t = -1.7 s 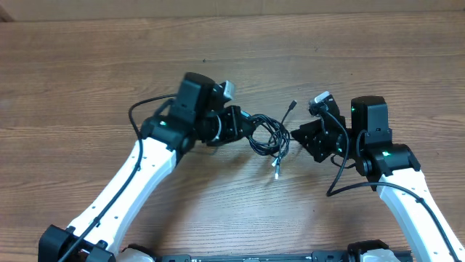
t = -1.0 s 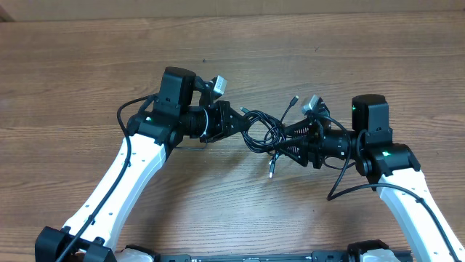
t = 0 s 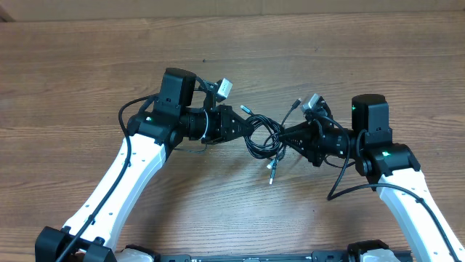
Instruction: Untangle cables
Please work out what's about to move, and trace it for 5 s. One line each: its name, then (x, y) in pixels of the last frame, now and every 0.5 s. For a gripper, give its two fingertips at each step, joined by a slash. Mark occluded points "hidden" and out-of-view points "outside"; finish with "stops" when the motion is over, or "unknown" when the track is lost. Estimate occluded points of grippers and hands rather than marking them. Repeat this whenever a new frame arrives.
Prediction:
robot's left gripper: (252, 129)/(252, 129) (253, 127)/(254, 127) (255, 124)/(255, 124) (253, 123)/(253, 123) (253, 124)/(253, 124) (249, 122)/(249, 122) (255, 118)/(255, 118) (254, 118)/(254, 118) (248, 125)/(248, 125) stops
robot's right gripper: (282, 136)/(283, 134) (282, 137)/(283, 134) (282, 137)/(282, 137) (296, 130)/(296, 130) (303, 124)/(304, 124) (280, 131)/(293, 121) (279, 133)/(284, 127) (282, 130)/(282, 130) (283, 128)/(284, 127) (286, 126)/(287, 126) (287, 125)/(287, 125)

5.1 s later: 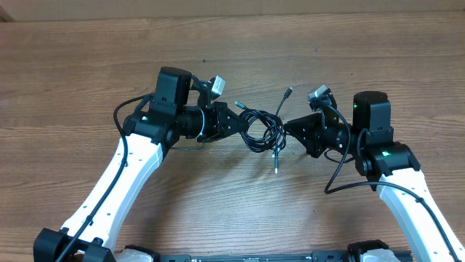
robot's right gripper: (285, 127)/(288, 124) (287, 125)/(287, 125) (279, 132)/(292, 121) (280, 132)/(288, 124) (282, 129)/(282, 129) (281, 119)/(281, 119) (282, 100)/(282, 100) (275, 123)/(286, 107) (274, 129)/(281, 116) (273, 133)/(280, 117) (277, 123)/(277, 123)

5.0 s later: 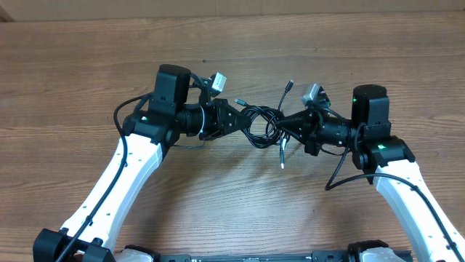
tangled black cable bundle: (266, 125) (263, 122) (265, 122) (270, 124) (272, 126) (275, 126) (281, 130) (287, 135) (275, 125) stops
robot's left gripper: (249, 121)/(249, 121) (243, 117)/(244, 117) (246, 118)/(246, 118) (254, 119)/(254, 119) (253, 118)/(253, 118) (251, 118)/(251, 118) (263, 127)/(263, 127) (271, 134)/(271, 133) (250, 120)/(250, 120) (260, 125)/(260, 125) (261, 123)/(261, 123)
robot's right gripper: (277, 123)/(277, 123) (283, 125)/(291, 106) (284, 124)/(288, 110) (285, 122)/(287, 117) (287, 120)/(287, 120) (289, 115)/(289, 115) (296, 107)/(296, 107) (303, 102)/(303, 102) (305, 107)/(319, 91) (301, 121)/(311, 99) (296, 126)/(304, 106)

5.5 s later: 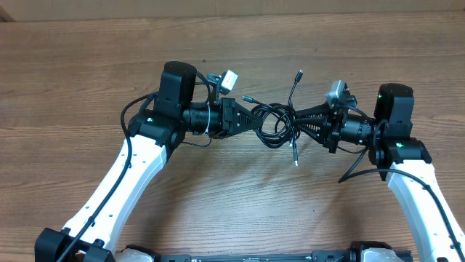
tangled black cable bundle: (278, 123) (278, 123) (279, 123) (280, 122) (280, 124) (279, 123) (281, 119) (286, 122) (288, 121) (287, 125) (279, 122)
robot's left gripper: (261, 122)/(262, 122) (261, 122)/(261, 122) (263, 122)/(263, 122) (271, 123)/(271, 123) (271, 124)/(272, 124) (272, 123)/(272, 123) (271, 123)/(272, 123) (278, 129)/(278, 129) (278, 128)/(278, 128) (279, 132)/(279, 132) (270, 132)/(270, 132)
robot's right gripper: (293, 120)/(294, 116) (294, 118)/(294, 117) (292, 122)/(297, 112) (293, 120)/(297, 112) (292, 121)/(298, 111) (294, 117)/(294, 117) (295, 107)/(295, 107) (300, 100)/(300, 100) (304, 96)/(305, 96) (318, 86)/(318, 86) (314, 88)/(314, 88)

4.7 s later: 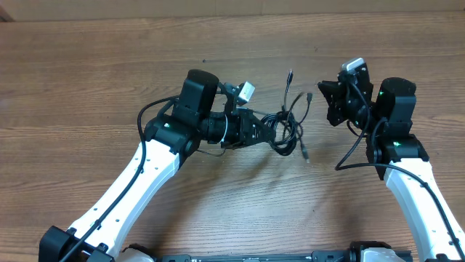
tangled black cable bundle: (286, 127) (276, 113) (271, 100) (270, 98) (274, 100) (280, 104) (281, 106) (282, 107) (268, 88) (276, 96) (287, 106)
robot's left gripper: (273, 135)/(273, 135) (265, 125)/(265, 125) (245, 104)/(245, 104) (246, 108)/(246, 108) (256, 111)/(257, 111) (262, 114)/(262, 114) (262, 115)/(262, 115) (260, 113)/(260, 114) (251, 97)/(251, 97) (261, 104)/(261, 104) (279, 116)/(280, 116)
robot's right gripper: (321, 85)/(321, 85) (314, 90)/(314, 90) (305, 107)/(313, 104) (301, 111)/(308, 109) (298, 111)/(306, 109) (297, 109)/(305, 109) (307, 111)/(318, 114) (308, 116)/(320, 119) (291, 112)/(298, 110) (291, 111)/(299, 109) (300, 112)/(313, 114)

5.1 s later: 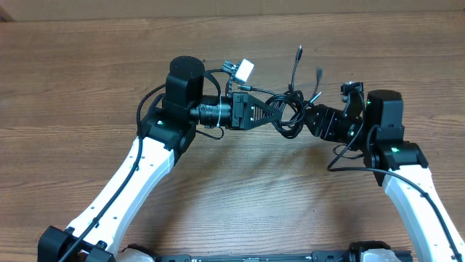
tangled black cable bundle: (290, 108) (292, 108) (290, 112) (276, 106) (262, 100) (257, 115) (265, 131) (275, 142) (275, 138) (279, 140) (280, 142)
robot's left gripper: (279, 115)/(279, 115) (279, 115)/(280, 114) (267, 121)/(267, 121) (232, 104)/(232, 104) (232, 106)/(232, 106) (232, 114)/(232, 114) (233, 122)/(233, 122) (256, 138)/(256, 138) (263, 129)/(263, 130) (270, 132)/(270, 132) (277, 135)/(278, 135)
robot's right gripper: (303, 115)/(317, 118) (314, 124)/(329, 129) (309, 130)/(325, 135) (297, 130)/(310, 132) (283, 135)/(289, 129) (287, 137)/(292, 123) (291, 146)/(297, 126) (291, 147)/(297, 124) (292, 130)/(299, 117) (291, 134)/(300, 126) (286, 137)/(296, 130)

